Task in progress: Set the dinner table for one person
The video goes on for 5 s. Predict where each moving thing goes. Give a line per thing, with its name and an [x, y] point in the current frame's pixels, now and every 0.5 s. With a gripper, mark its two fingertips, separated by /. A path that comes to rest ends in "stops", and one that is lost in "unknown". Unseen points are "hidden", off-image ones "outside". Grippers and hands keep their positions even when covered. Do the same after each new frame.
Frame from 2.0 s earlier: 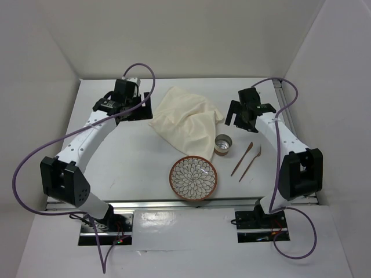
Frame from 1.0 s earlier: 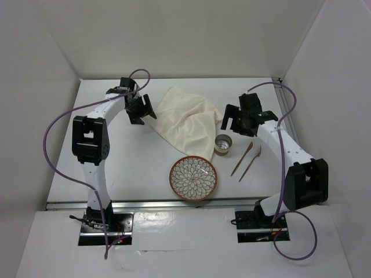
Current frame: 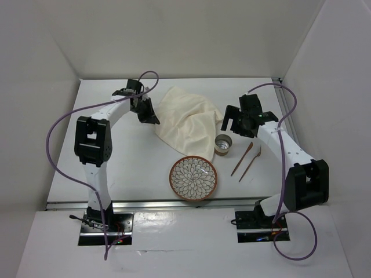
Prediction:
cream cloth placemat: [188, 121] [194, 126] [193, 127] [193, 127] [193, 127] [193, 127] [193, 127] [193, 123] [180, 80] [171, 103] [169, 115]
robot's left gripper: [159, 123]/[159, 123] [177, 126]/[189, 126] [161, 105]/[172, 102] [169, 100]/[179, 95] [173, 99]/[181, 94] [178, 95]/[178, 95] [177, 94]/[177, 94] [175, 89]/[175, 89] [131, 54]/[131, 54] [122, 123]/[129, 110] [121, 111]/[121, 111]
robot's right gripper: [222, 129]/[240, 134] [224, 131]/[242, 136] [202, 137]/[220, 138] [191, 146]/[208, 147] [191, 150]/[208, 151] [188, 154]/[204, 155] [191, 155]/[200, 156] [196, 145]/[196, 145] [220, 60]/[220, 60] [219, 122]/[236, 124] [214, 99]/[214, 99]

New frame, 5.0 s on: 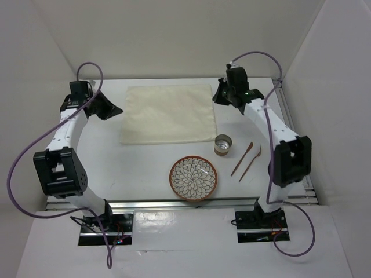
cream cloth placemat: [169, 115] [169, 115] [169, 117] [177, 125] [180, 129] [183, 131] stops
flower-patterned plate: [193, 178] [193, 178] [193, 178] [193, 178] [193, 178] [193, 178] [193, 178] [193, 178] [194, 171] [188, 138] [183, 122]
metal cup: [223, 145] [223, 145] [223, 145] [230, 150] [232, 154] [234, 156] stops
robot's left gripper: [121, 111]/[121, 111] [133, 119]/[133, 119] [133, 131]/[133, 131] [141, 140]/[141, 140] [142, 146]/[142, 146] [142, 145]/[145, 144] [152, 144]/[165, 143] [165, 174]/[177, 173] [176, 177]/[176, 177] [167, 127]/[167, 127] [168, 127]/[168, 127]
robot's right gripper: [214, 99]/[214, 99] [208, 122]/[219, 123] [214, 132]/[214, 132] [224, 139]/[224, 139] [229, 144]/[229, 144] [231, 146]/[233, 147] [223, 117]/[238, 122] [227, 123]/[243, 128] [228, 130]/[244, 134] stops

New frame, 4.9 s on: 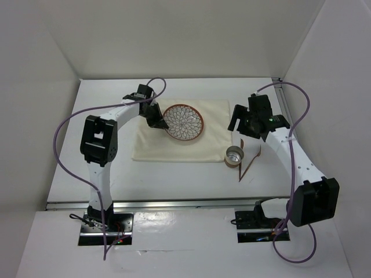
metal cup: [234, 156] [234, 156] [234, 156] [234, 151] [226, 102] [221, 105] stops
robot's left gripper: [167, 127]/[167, 127] [168, 127]/[169, 126] [165, 131]/[171, 128] [163, 130]/[169, 127] [149, 121]/[156, 119] [152, 138]/[159, 137] [158, 138]/[166, 137] [170, 145]/[178, 145] [166, 142]/[174, 142] stops
robot's right gripper: [229, 128]/[246, 133] [234, 146]/[248, 153] [237, 155]/[247, 162] [243, 156]/[243, 156] [235, 101]/[235, 101] [228, 108]/[228, 108] [221, 100]/[234, 105] [250, 130]/[256, 133] [240, 153]/[248, 156] [236, 161]/[242, 163] [240, 155]/[240, 155]

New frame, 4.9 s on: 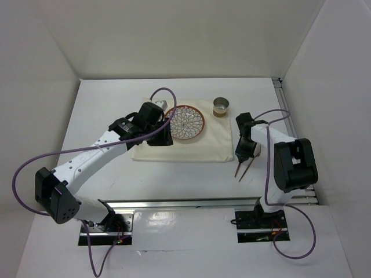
copper knife: [241, 158] [224, 144] [217, 138] [216, 135] stops
copper fork: [251, 163] [251, 163] [251, 163] [251, 163] [251, 163] [251, 163] [250, 163] [241, 146] [186, 120] [152, 122] [152, 127]
robot's left gripper: [164, 142]/[173, 142] [164, 143]/[172, 142] [162, 142]/[170, 142] [162, 142]/[170, 142] [162, 143]/[170, 143] [161, 144]/[169, 144] [161, 144]/[169, 144] [152, 129]/[161, 129] [134, 118]/[140, 117] [132, 121]/[138, 120] [132, 124]/[138, 123]
robot's right gripper: [241, 161]/[241, 161] [222, 140]/[222, 140] [217, 140]/[217, 140] [217, 139]/[217, 139] [212, 134]/[222, 135] [244, 145]/[253, 150] [245, 164]/[251, 170] [249, 162]/[249, 162] [174, 116]/[174, 116] [152, 126]/[152, 126] [151, 130]/[157, 130]

